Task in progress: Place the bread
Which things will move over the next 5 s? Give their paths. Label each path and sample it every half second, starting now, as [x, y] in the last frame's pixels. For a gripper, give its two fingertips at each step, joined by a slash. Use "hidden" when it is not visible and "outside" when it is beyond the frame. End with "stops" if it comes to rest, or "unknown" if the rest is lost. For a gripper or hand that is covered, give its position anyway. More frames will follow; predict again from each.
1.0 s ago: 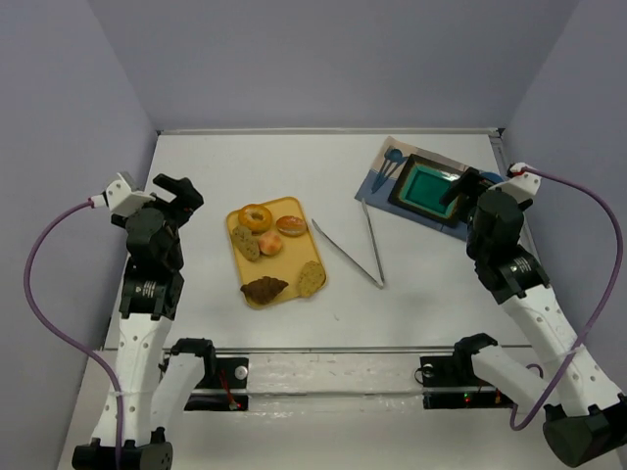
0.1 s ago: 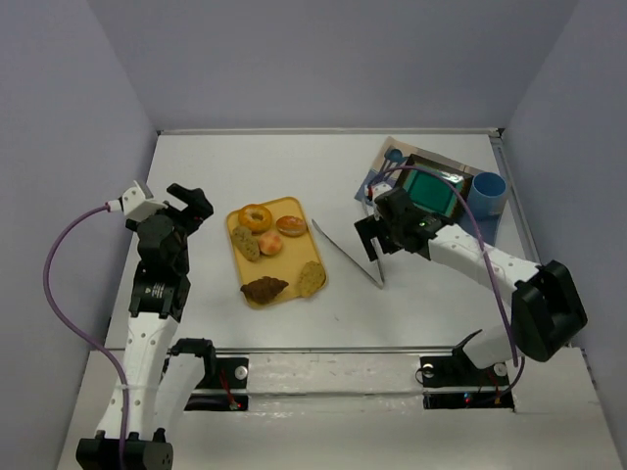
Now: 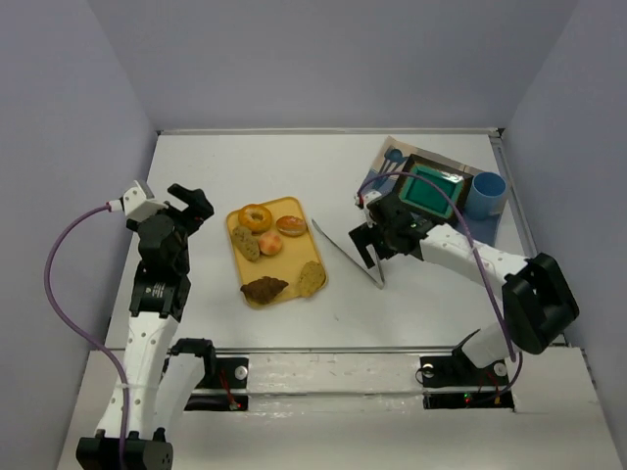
metal tongs: [359, 248] [359, 248] [354, 245] [353, 239] [351, 232] [337, 251] [319, 285] [316, 289] [326, 256] [381, 199] [435, 202]
brown croissant: [264, 290] [264, 290] [264, 290] [264, 290] [264, 290] [264, 290] [264, 290] [264, 289] [278, 237] [361, 155] hidden
robot's right gripper: [367, 257]/[394, 241] [362, 274]/[384, 253] [349, 256]/[373, 239] [348, 248]/[367, 236] [360, 229]/[371, 225] [337, 266]/[345, 259] [324, 296]/[334, 283] [320, 297]/[326, 288] [319, 284]/[326, 276] [387, 201]/[400, 200] [428, 210]/[441, 213]

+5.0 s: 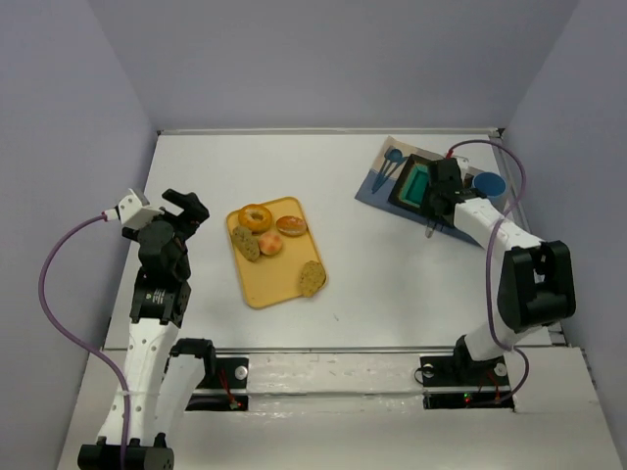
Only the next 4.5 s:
metal tongs: [435, 202] [434, 191] [346, 222] [337, 281] [336, 285] [353, 260] [415, 189] [422, 204] [395, 230] [367, 255]
yellow bread slice: [312, 278] [312, 278] [312, 278] [309, 277] [304, 273] [320, 242] [401, 155] [422, 175] stops
robot's right gripper: [429, 210]/[441, 213] [426, 191]/[451, 197] [351, 235]/[365, 227] [336, 295]/[353, 285] [336, 295]/[345, 288] [338, 278]/[344, 274] [423, 188]/[429, 190] [424, 200]/[437, 204] [420, 185]/[433, 188] [364, 259]/[377, 257]

